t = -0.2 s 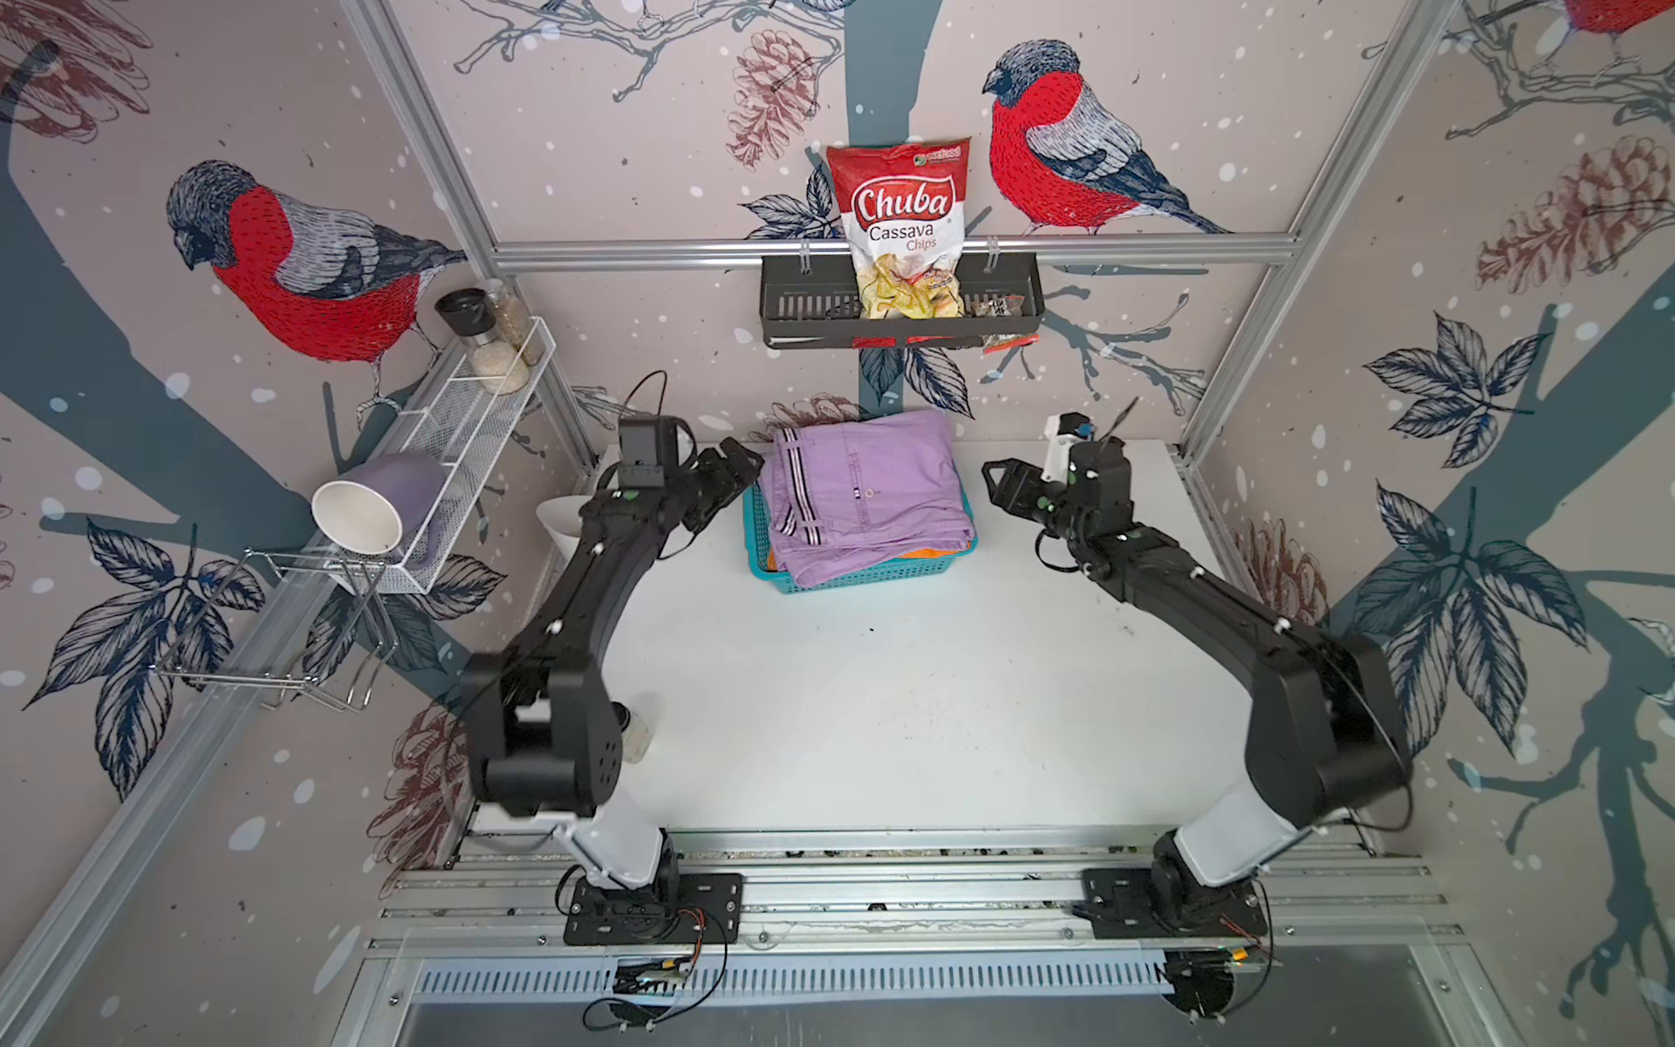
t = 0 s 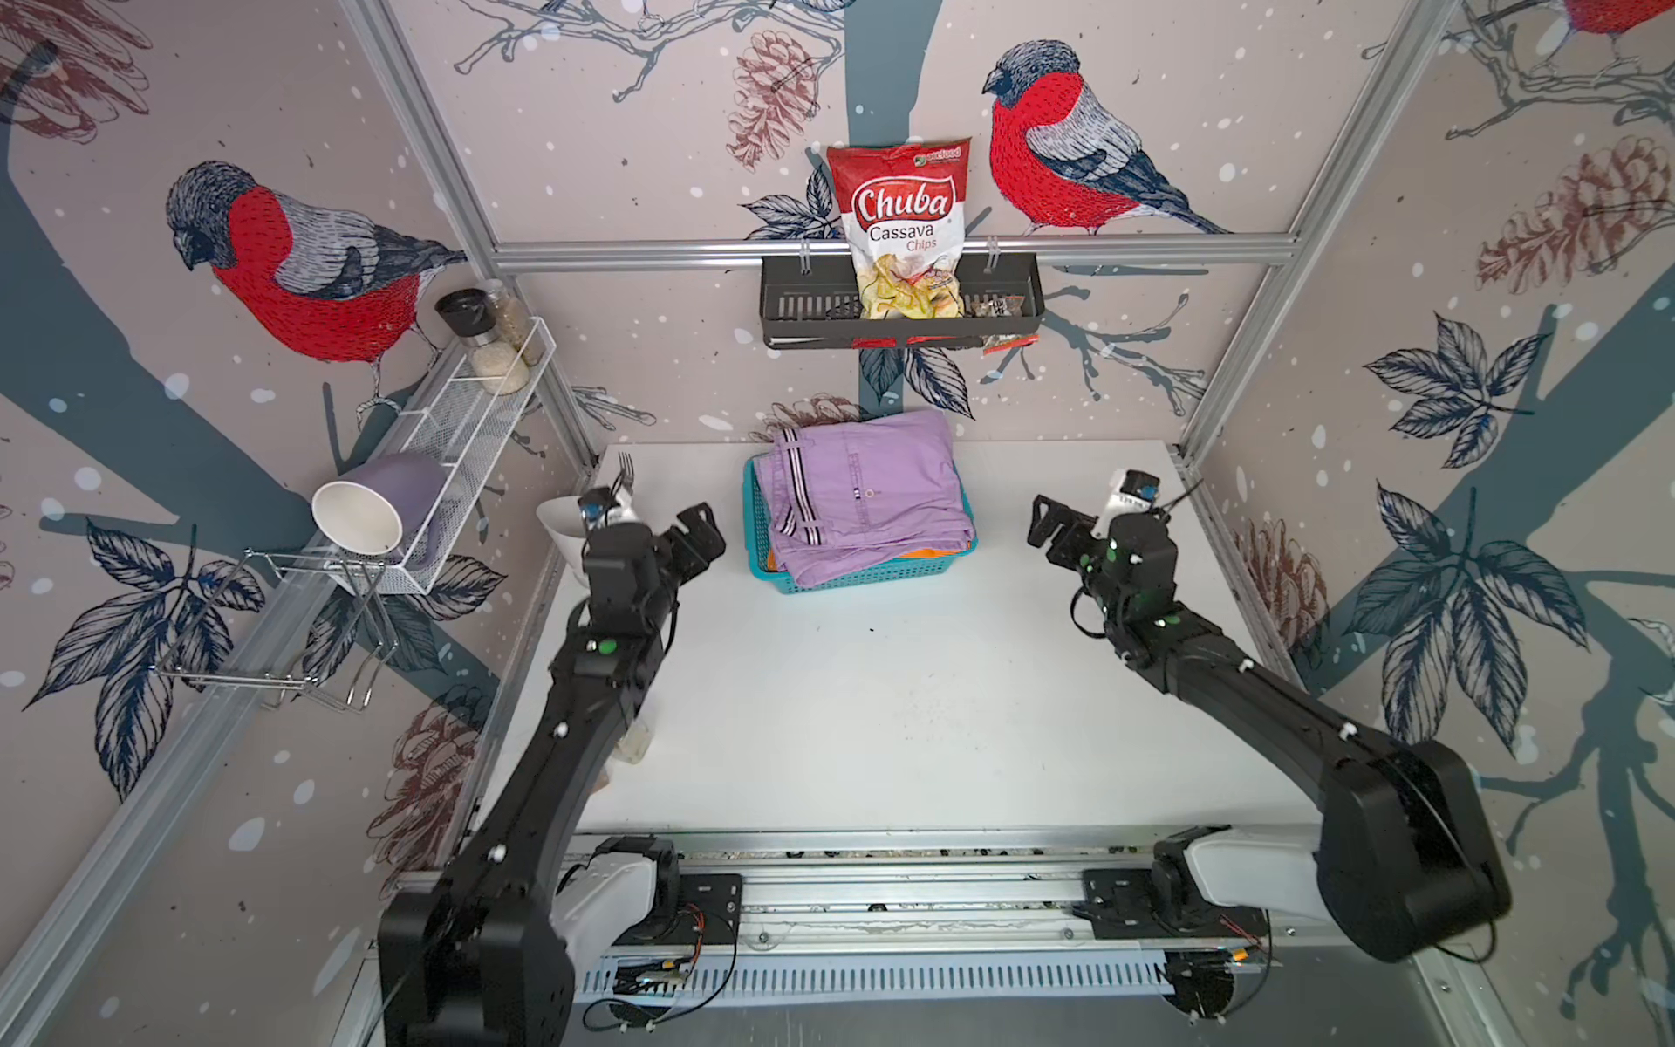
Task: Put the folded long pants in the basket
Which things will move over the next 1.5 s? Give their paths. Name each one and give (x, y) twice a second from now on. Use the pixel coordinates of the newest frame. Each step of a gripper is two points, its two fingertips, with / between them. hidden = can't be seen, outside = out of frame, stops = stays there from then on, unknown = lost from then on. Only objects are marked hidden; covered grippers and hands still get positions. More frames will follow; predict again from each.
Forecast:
robot's left gripper: (658, 541)/(708, 507) (606, 634)/(676, 609) (590, 640)/(655, 611) (627, 598)/(690, 583)
robot's right gripper: (1035, 498)/(1091, 519) (1147, 609)/(1217, 642) (1139, 590)/(1207, 619) (1132, 576)/(1199, 601)

